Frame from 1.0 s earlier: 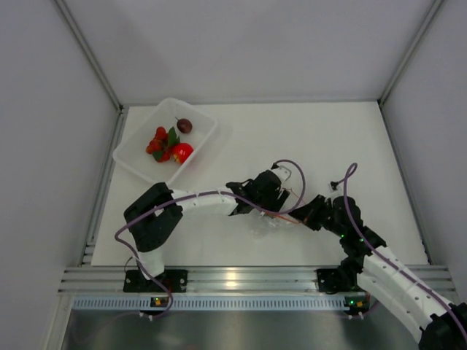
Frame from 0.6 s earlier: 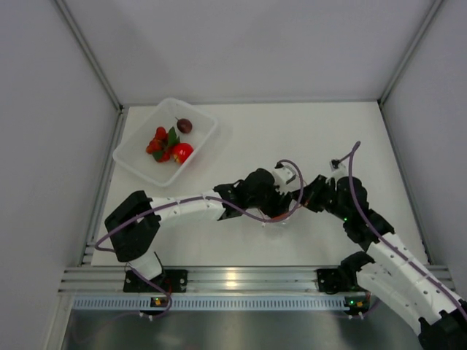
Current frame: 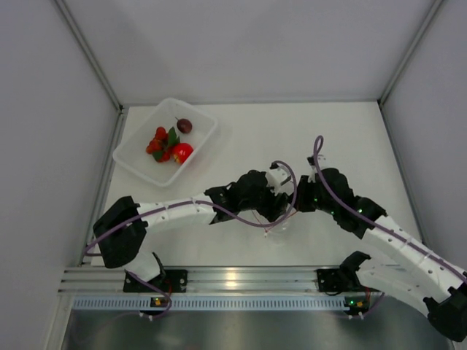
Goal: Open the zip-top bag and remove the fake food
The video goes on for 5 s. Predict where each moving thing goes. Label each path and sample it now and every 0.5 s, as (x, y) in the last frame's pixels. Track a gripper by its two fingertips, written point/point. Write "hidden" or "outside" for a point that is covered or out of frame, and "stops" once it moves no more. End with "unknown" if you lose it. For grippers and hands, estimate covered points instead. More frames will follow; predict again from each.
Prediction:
clear zip-top bag with orange seal: (276, 215) (274, 207) (275, 202) (275, 201) (276, 200) (294, 177) (320, 157) (331, 151) stops
green fake lime: hidden hidden (244, 157) hidden hidden (189, 135) stops
dark purple fake fruit: (184, 125) (184, 125) (184, 125) hidden hidden hidden (174, 121) stops
robot's left gripper: (272, 197)/(285, 211) (270, 191)/(285, 201) (252, 170)/(270, 177) (183, 136)/(200, 129) (180, 127)/(196, 120) (180, 133)/(201, 123) (180, 143)/(202, 135) (165, 166)/(190, 161) (150, 176)/(177, 170) (134, 178)/(162, 171) (119, 191)/(149, 188)
robot's right gripper: (287, 199)/(287, 199) (289, 195)/(289, 195) (291, 195)/(291, 195) (291, 194)/(291, 194) (292, 194)/(292, 194) (303, 177)/(303, 177) (328, 148)/(329, 148) (312, 147)/(319, 145) (305, 133)/(334, 130) (333, 154)/(367, 155) (357, 178)/(391, 180)

